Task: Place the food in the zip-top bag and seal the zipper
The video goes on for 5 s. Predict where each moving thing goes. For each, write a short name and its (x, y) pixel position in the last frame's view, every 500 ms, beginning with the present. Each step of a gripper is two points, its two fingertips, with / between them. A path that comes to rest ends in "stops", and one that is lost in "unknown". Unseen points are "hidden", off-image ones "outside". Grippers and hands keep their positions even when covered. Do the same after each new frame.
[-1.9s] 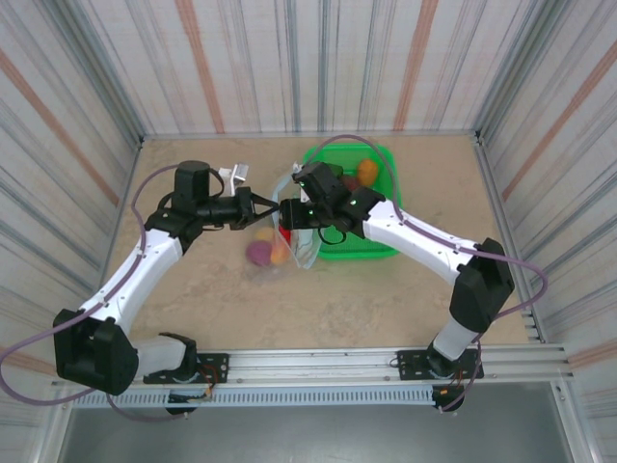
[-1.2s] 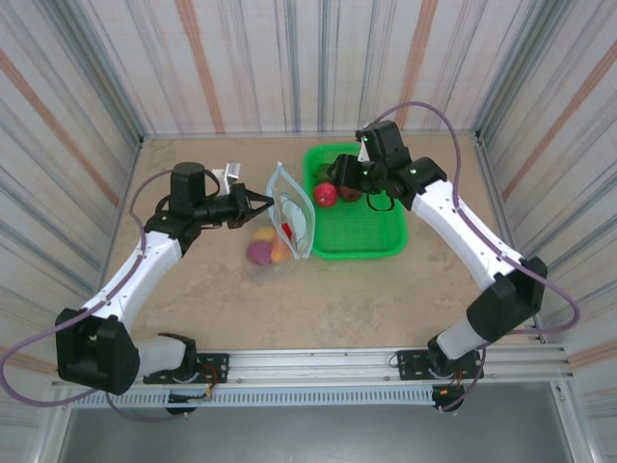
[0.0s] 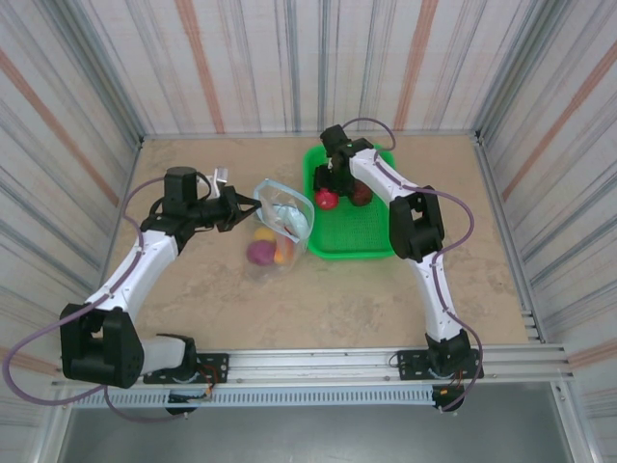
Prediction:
bright red round fruit: (326, 198) (330, 200) (345, 187) (322, 190) (293, 213) (282, 221) (270, 231) stops
robot's left gripper: (260, 205)/(260, 205) (257, 204)/(257, 204) (274, 203)/(274, 203) (276, 203)/(276, 203) (276, 201)/(276, 201) (275, 198)/(275, 198) (270, 195)/(270, 195) stops
robot's right gripper: (316, 190)/(336, 193) (321, 194)/(338, 197) (337, 175)/(355, 180) (325, 173)/(342, 175) (284, 204)/(301, 202) (272, 212)/(291, 210) (270, 214)/(294, 211) (315, 182)/(324, 183) (343, 188)/(367, 191) (343, 178)/(372, 176) (342, 192)/(367, 191)

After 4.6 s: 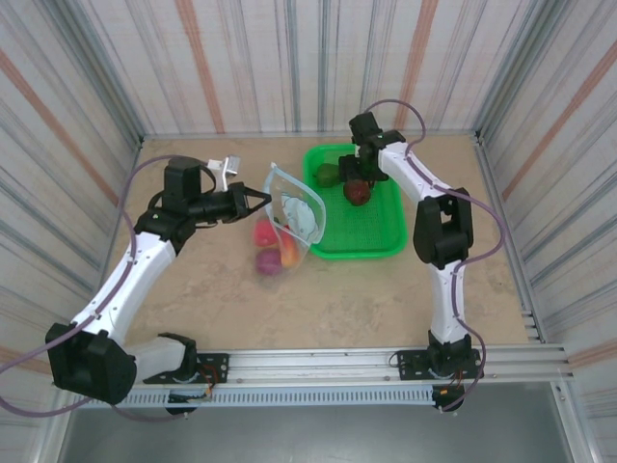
dark red apple: (357, 192) (358, 187) (359, 182) (337, 171) (303, 203) (289, 233) (284, 255) stops
robot's right gripper: (343, 177)/(371, 176) (342, 192)/(366, 191) (344, 190)/(366, 192) (326, 164)/(349, 164) (288, 197)/(309, 196) (274, 228)/(296, 226) (282, 217)/(306, 216) (327, 191)/(342, 191) (354, 176)/(372, 175) (356, 166)/(378, 166) (357, 174)/(373, 174)

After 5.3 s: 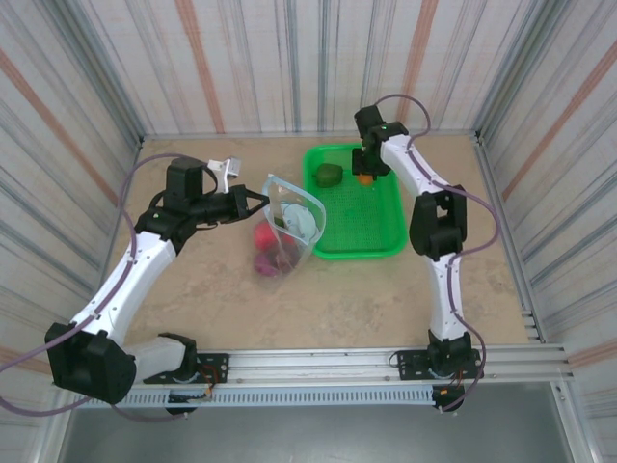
clear zip-top bag: (285, 231) (288, 232) (291, 233) (290, 235) (289, 232) (267, 234) (257, 236) stops
bright red round fruit: (266, 234) (267, 235) (267, 236) (269, 237) (267, 237) (244, 241) (231, 245) stops
dark red apple: (284, 255) (286, 257) (287, 259) (287, 262) (286, 260) (266, 261) (257, 262) stops
orange bell pepper: (365, 173) (332, 190) (299, 208) (290, 228) (288, 232) (267, 232) (256, 236) stops
green bell pepper: (329, 175) hidden hidden (329, 175) hidden (329, 175) (329, 175) (329, 175) (331, 187) (333, 202) (336, 217)
purple onion: (267, 263) (267, 263) (267, 263) (266, 263) (266, 263) (245, 267) (235, 270) stops
robot's left gripper: (268, 201)/(268, 201) (278, 210)/(278, 210) (277, 209)/(277, 209) (276, 207)/(276, 207) (270, 205)/(270, 205) (246, 204)/(246, 204) (243, 208)/(244, 208) (250, 208)/(250, 208) (251, 208)/(251, 208) stops
robot's right gripper: (357, 171)/(373, 171) (328, 164)/(342, 164) (289, 206)/(301, 204) (275, 228)/(293, 223) (286, 213)/(301, 209) (332, 177)/(343, 177) (330, 164)/(347, 165) (323, 163)/(339, 164) (314, 167)/(332, 168) (322, 184)/(343, 184) (321, 203)/(346, 203)

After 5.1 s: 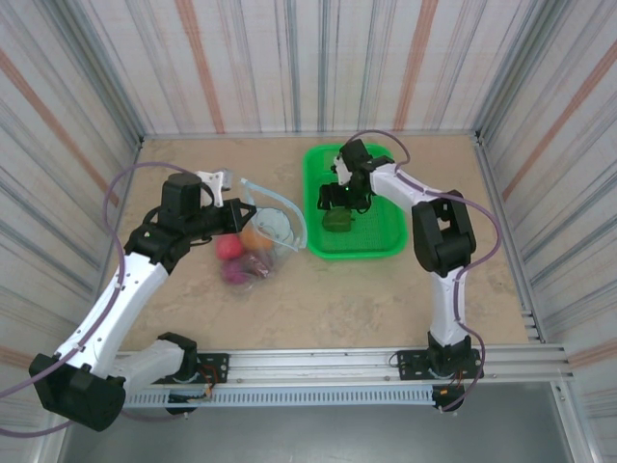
clear zip-top bag: (258, 236) (258, 236) (258, 236) (258, 236) (258, 236) (259, 236) (260, 236) (267, 237) (285, 241) stops
bright red round fruit: (229, 247) (229, 247) (229, 247) (229, 247) (229, 247) (229, 247) (230, 247) (238, 245) (257, 243) stops
dark red apple: (257, 263) (257, 263) (257, 263) (257, 263) (257, 263) (257, 263) (258, 263) (263, 265) (274, 268) stops
orange bell pepper: (256, 237) (256, 237) (256, 237) (256, 237) (256, 237) (256, 237) (257, 237) (265, 240) (284, 246) stops
green bell pepper: (336, 220) (335, 223) (331, 226) (328, 221) (334, 219) (332, 220) (333, 221) (330, 213) (328, 187) (299, 220) (288, 231)
purple onion: (234, 271) (234, 271) (234, 271) (234, 271) (234, 271) (234, 271) (235, 271) (240, 270) (252, 269) stops
robot's left gripper: (255, 211)/(255, 211) (255, 211)/(255, 211) (254, 210)/(254, 210) (254, 210)/(254, 210) (253, 209)/(253, 209) (255, 209)/(255, 209) (256, 208)/(256, 208) (263, 208)/(263, 208) (282, 211)/(282, 211) stops
robot's right gripper: (320, 207)/(345, 206) (324, 218)/(347, 214) (320, 226)/(344, 219) (319, 221)/(341, 214) (326, 214)/(349, 216) (327, 222)/(356, 214) (315, 218)/(338, 209) (324, 221)/(341, 217) (327, 178)/(345, 174) (291, 218)/(307, 216) (271, 227)/(288, 227)

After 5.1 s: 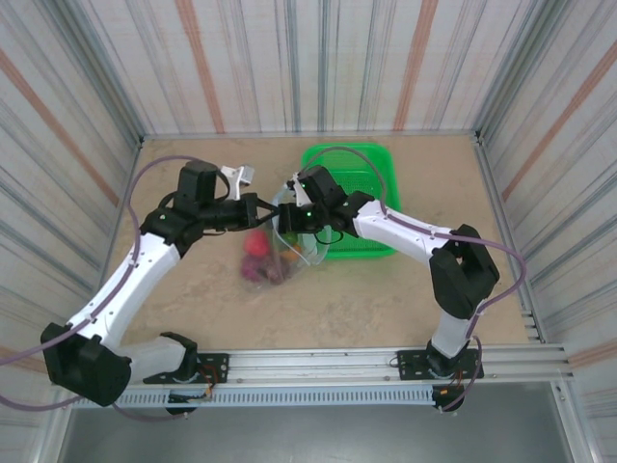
green plastic basket: (350, 201) (351, 201) (351, 201) (348, 185) (344, 169) (342, 160) stops
bright red round fruit: (256, 243) (253, 242) (251, 243) (252, 246) (253, 248) (254, 251) (255, 254) (254, 255) (261, 247) (271, 239) (281, 230)
dark red apple: (276, 269) (273, 267) (272, 270) (271, 274) (271, 278) (271, 280) (272, 282) (269, 283) (274, 278) (281, 273) (288, 267)
orange bell pepper: (288, 248) (285, 246) (284, 247) (285, 250) (287, 254) (288, 256) (289, 257) (285, 254) (288, 248) (292, 241) (296, 234)
green bell pepper: (286, 233) (273, 244) (272, 248) (273, 252) (273, 255) (275, 258) (277, 259) (271, 259) (274, 255) (278, 252) (282, 248)
robot's left gripper: (277, 212)/(277, 212) (263, 210)/(263, 210) (257, 215)/(257, 215) (262, 223)/(262, 223) (262, 223)/(262, 223) (278, 227)/(278, 227) (282, 229)/(282, 229) (277, 226)/(290, 227) (255, 216)/(270, 219) (259, 227)/(267, 230) (234, 215)/(243, 217)
robot's right gripper: (267, 225)/(288, 225) (275, 211)/(295, 211) (337, 226)/(338, 226) (358, 277)/(358, 277) (358, 217)/(358, 217) (322, 208)/(339, 206) (300, 215)/(307, 214) (300, 209)/(300, 209) (296, 187)/(296, 187) (300, 194)/(300, 194) (294, 188)/(295, 188)

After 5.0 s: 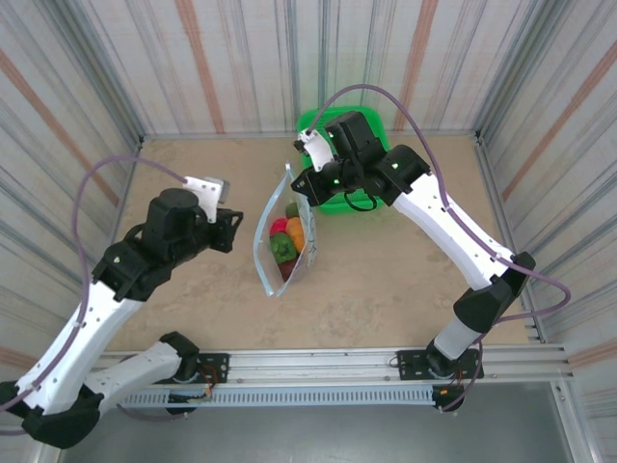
clear zip-top bag: (285, 235) (284, 231) (297, 240) (301, 262) (307, 274) (301, 273) (306, 263) (308, 257) (310, 259) (314, 257) (315, 247)
bright red round fruit: (281, 230) (275, 216) (256, 256) (267, 268) (281, 273) (278, 268) (283, 261) (288, 250) (291, 249) (290, 246) (284, 243)
dark red apple: (288, 267) (288, 255) (296, 268) (308, 281) (319, 297) (310, 297) (315, 289) (319, 280) (320, 283) (323, 279) (326, 268)
orange bell pepper: (296, 234) (289, 222) (279, 239) (295, 256) (305, 267) (302, 266) (308, 259) (311, 251) (313, 253) (316, 251) (314, 243)
green bell pepper: (282, 248) (279, 238) (285, 259) (293, 278) (304, 288) (298, 287) (302, 278) (306, 270) (305, 271) (305, 268) (307, 260)
red-orange mango: hidden hidden (265, 236) (278, 246) (292, 253) (292, 250) (299, 243) (302, 234) (305, 237) (308, 235) (304, 230)
robot's left gripper: (233, 214)/(242, 216) (247, 205)/(261, 212) (251, 196)/(268, 209) (263, 211)/(276, 228) (268, 207)/(280, 226) (281, 210)/(282, 210) (279, 206)/(279, 206) (281, 191)/(290, 210) (299, 200)/(302, 219) (311, 210)/(311, 210) (299, 199)/(299, 199)
robot's right gripper: (294, 188)/(294, 188) (282, 186)/(282, 186) (282, 204)/(282, 204) (288, 228)/(288, 228) (290, 233)/(290, 233) (294, 231)/(294, 231) (302, 217)/(302, 217) (305, 215)/(305, 215) (306, 223)/(306, 223) (312, 220)/(312, 220) (314, 195)/(314, 195)

